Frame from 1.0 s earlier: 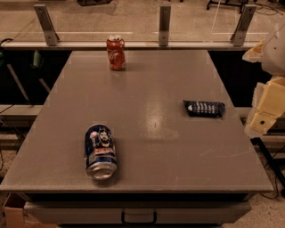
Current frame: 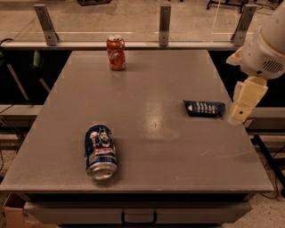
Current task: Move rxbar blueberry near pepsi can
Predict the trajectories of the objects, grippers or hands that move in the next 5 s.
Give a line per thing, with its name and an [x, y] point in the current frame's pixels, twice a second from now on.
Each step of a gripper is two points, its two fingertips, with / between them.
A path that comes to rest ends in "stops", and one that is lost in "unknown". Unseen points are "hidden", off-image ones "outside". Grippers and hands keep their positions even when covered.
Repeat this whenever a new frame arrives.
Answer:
dark blue RXBAR blueberry bar: [204, 109] [204, 109] [204, 109] [202, 108] [199, 107] [188, 108] [175, 105] [153, 113] [136, 124] [132, 131] [136, 140]
robot gripper: [233, 122]/[228, 61] [221, 124]/[216, 72] [213, 125]/[211, 82] [208, 118]/[206, 90] [204, 112]/[202, 98] [193, 109]/[190, 100] [181, 101]/[176, 95] [158, 109]/[154, 103] [140, 120]/[135, 114] [134, 126]/[129, 116] [133, 135]/[127, 111]

